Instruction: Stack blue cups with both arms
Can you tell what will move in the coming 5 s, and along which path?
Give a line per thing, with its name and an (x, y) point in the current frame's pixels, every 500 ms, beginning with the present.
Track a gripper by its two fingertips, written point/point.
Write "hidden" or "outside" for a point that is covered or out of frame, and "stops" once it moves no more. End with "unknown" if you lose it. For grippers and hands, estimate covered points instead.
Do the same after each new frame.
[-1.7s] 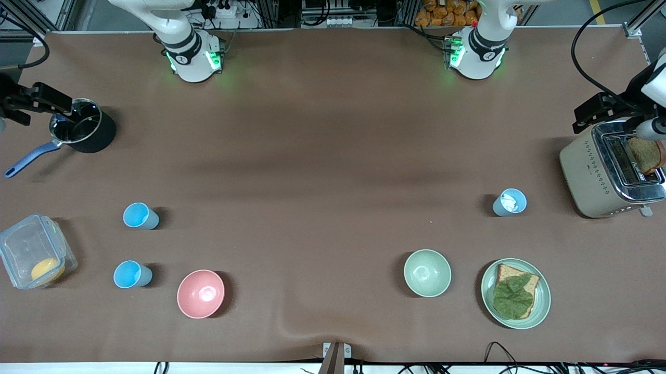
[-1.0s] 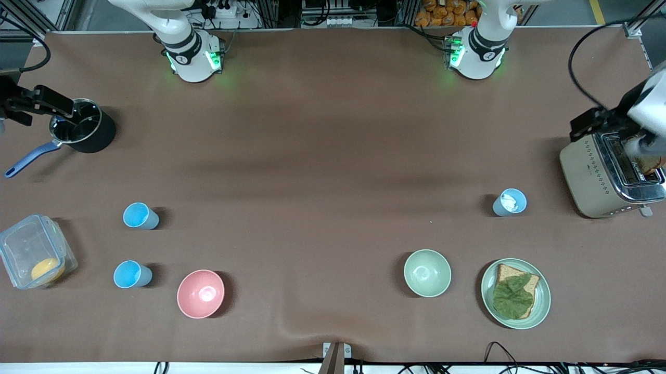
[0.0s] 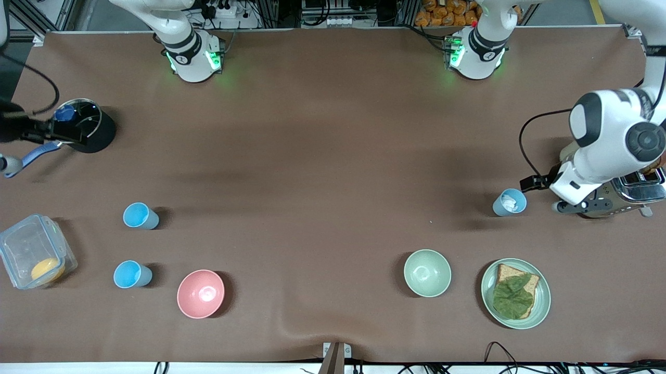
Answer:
blue cup with white contents: (510, 203) (510, 203) (502, 204) (487, 206) (420, 191) (364, 172) (332, 160) stops
empty blue cup: (140, 216) (140, 216) (140, 216) (140, 216) (140, 217) (136, 221) (129, 223) (119, 221) (108, 218) (114, 218) (173, 209)
robot's left gripper: (525, 190)/(555, 188) (518, 199)/(546, 196) (519, 202)/(527, 202) (500, 206)/(501, 206) (429, 192)/(430, 192) (361, 164)/(363, 164) (338, 155)/(339, 155) (340, 158)/(342, 157) (348, 166)/(369, 159) (397, 172)/(428, 160) (469, 184)/(505, 173)
robot's right gripper: (46, 140)/(85, 142) (50, 177)/(83, 182) (80, 207)/(110, 211) (111, 215)/(138, 216) (121, 218)/(142, 219) (126, 224)/(129, 224) (119, 222)/(121, 222) (104, 225)/(106, 225) (91, 224)/(93, 224) (95, 220)/(97, 220) (163, 215)/(164, 215)

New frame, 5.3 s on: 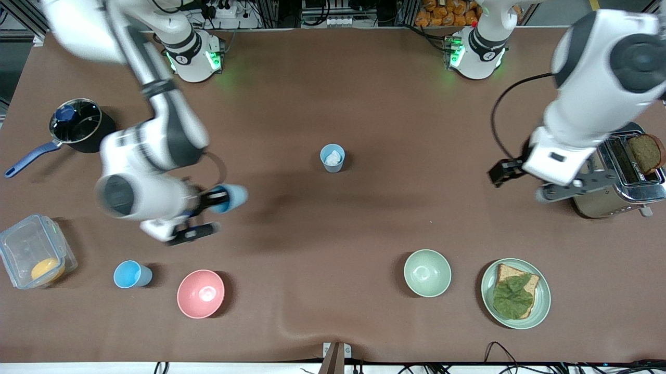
empty blue cup: (227, 197) (292, 173) (331, 157) stops
robot's left gripper: (498, 183)/(536, 173) (546, 173)/(588, 166) (550, 155)/(593, 152) (542, 150)/(585, 148) (544, 146)/(586, 144) (546, 141)/(589, 138) (545, 141)/(588, 139) (541, 140)/(584, 138) (543, 141)/(585, 138) (546, 141)/(588, 138) (557, 136)/(600, 132)
robot's right gripper: (215, 203)/(217, 202) (292, 173)/(294, 173) (323, 153)/(325, 153) (311, 150)/(312, 150) (317, 146)/(319, 147) (317, 148)/(319, 148) (316, 152)/(318, 152) (316, 154)/(318, 154) (311, 154)/(323, 156) (304, 148)/(332, 153) (299, 143)/(329, 148)

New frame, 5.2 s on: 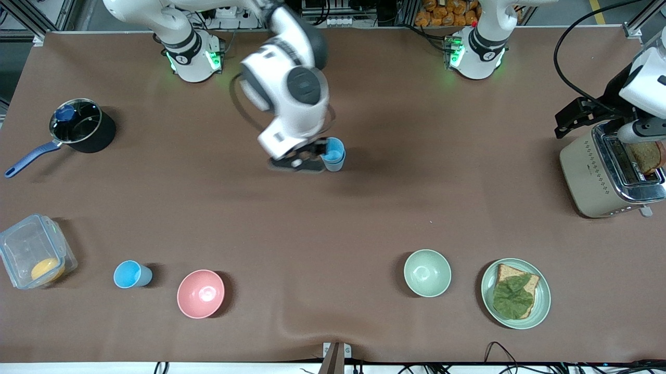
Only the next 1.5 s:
robot's right gripper: (280, 153)/(311, 156) (168, 183)/(205, 180) (60, 145)/(104, 143) (46, 131)/(89, 130)

